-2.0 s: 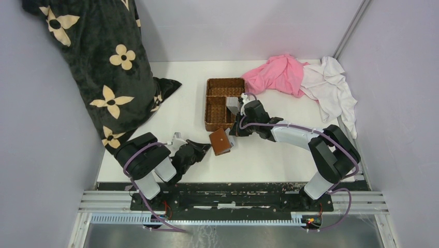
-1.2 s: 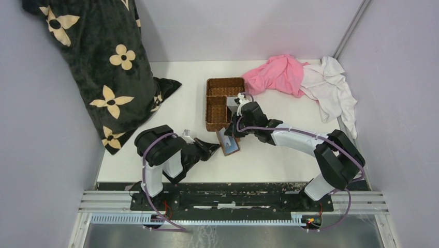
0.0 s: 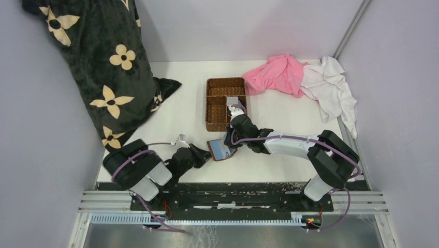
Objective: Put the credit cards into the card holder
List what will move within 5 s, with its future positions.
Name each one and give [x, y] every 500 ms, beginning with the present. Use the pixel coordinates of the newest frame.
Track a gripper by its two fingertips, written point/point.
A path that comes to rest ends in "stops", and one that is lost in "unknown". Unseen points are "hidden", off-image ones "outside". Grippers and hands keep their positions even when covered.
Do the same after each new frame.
brown card holder: [222, 149] [222, 149] [222, 149] [222, 149] [224, 147] [226, 146] [227, 146] [228, 145] [230, 145] stops
robot's left gripper: [213, 153]/[213, 153] [205, 154]/[205, 154] [210, 150]/[210, 149] [213, 150]/[214, 150] [215, 149]/[216, 148] [216, 148]/[216, 148] stops
robot's right gripper: [225, 142]/[225, 142] [224, 142]/[224, 142] [224, 142]/[224, 142] [224, 142]/[224, 142] [230, 138]/[230, 138] [233, 136]/[233, 136] [233, 137]/[233, 137] [233, 138]/[233, 138] [234, 139]/[234, 139] [233, 141]/[233, 141] [229, 142]/[229, 142]

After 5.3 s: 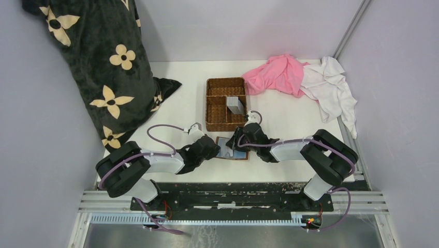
brown card holder: [232, 149] [233, 151] [233, 151] [233, 153] [233, 154] [232, 156] [231, 157] [231, 158] [231, 160] [235, 159] [239, 158]
robot's left gripper: [219, 147]/[219, 147] [218, 153]/[218, 153] [208, 156]/[209, 155] [212, 154]/[213, 154] [220, 159]/[220, 159] [217, 160]/[218, 160] [209, 163]/[210, 163] [216, 162]/[217, 162] [215, 164]/[216, 164] [216, 160]/[216, 160] [226, 161]/[226, 161]
robot's right gripper: [227, 144]/[232, 144] [228, 148]/[235, 148] [228, 149]/[235, 149] [227, 151]/[235, 151] [225, 151]/[233, 152] [225, 153]/[233, 153] [224, 153]/[232, 153] [223, 154]/[231, 153] [224, 155]/[233, 154] [224, 154]/[234, 153] [227, 150]/[235, 149]

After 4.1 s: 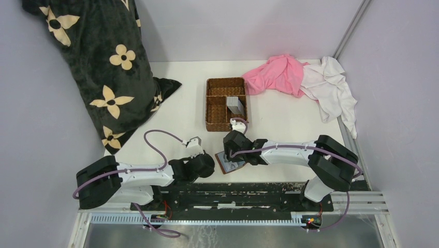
brown card holder: [231, 160] [236, 159] [240, 157] [245, 156] [244, 153] stops
robot's left gripper: [212, 165]/[213, 165] [219, 158]/[220, 157] [228, 162]/[228, 162] [233, 159]/[233, 159] [230, 153]/[231, 153] [229, 150]/[230, 149] [227, 149]/[227, 149] [223, 149]/[224, 149] [223, 144]/[225, 143] [223, 142]/[225, 142] [222, 140]/[223, 140]
robot's right gripper: [225, 156]/[234, 155] [224, 154]/[234, 152] [230, 149]/[238, 148] [245, 148]/[249, 148] [252, 149]/[255, 149] [248, 143]/[251, 143] [251, 144]/[254, 145] [251, 146]/[257, 146] [251, 148]/[258, 148] [246, 141]/[254, 141] [242, 130]/[250, 130]

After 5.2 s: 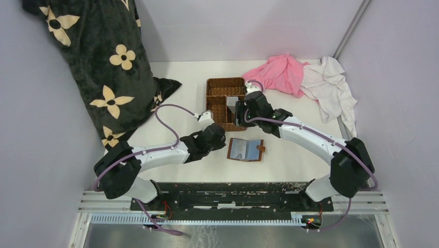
grey credit card with black stripe: hidden hidden [241, 106] [241, 106] [240, 106] [239, 106] [239, 106] [240, 106] [240, 106] [243, 106] [248, 113]
robot's left gripper: [222, 139]/[223, 139] [227, 139]/[229, 138] [237, 144]/[239, 144] [241, 146]/[243, 145] [242, 145]/[243, 145] [242, 146]/[244, 145] [242, 146]/[244, 146] [243, 146]/[244, 146] [242, 146]/[244, 146] [242, 146]/[244, 145] [235, 141]/[237, 140]
robot's right gripper: [235, 120]/[244, 119] [232, 103]/[242, 103] [235, 105]/[244, 105] [234, 104]/[242, 106] [236, 104]/[238, 104] [237, 104]/[239, 104] [236, 104]/[239, 105] [237, 104]/[238, 104] [239, 101]/[239, 101] [244, 100]/[244, 100] [253, 108]/[253, 108]

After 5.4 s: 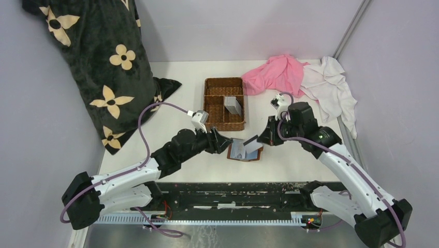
grey credit card with black stripe: [252, 145] [246, 156] [241, 161] [239, 160] [237, 158] [238, 150] stops
robot's left gripper: [224, 138]/[232, 140] [234, 153]/[239, 158] [236, 156]/[240, 160] [238, 159]/[238, 159] [237, 156]/[237, 156] [236, 147]/[236, 147] [241, 145]/[241, 145] stops
robot's right gripper: [257, 139]/[257, 139] [251, 153]/[251, 153] [247, 155]/[247, 155] [244, 154]/[244, 154] [242, 151]/[244, 152] [249, 148]/[251, 148] [255, 150]/[255, 150] [259, 150]/[259, 150] [260, 152]/[260, 152] stops

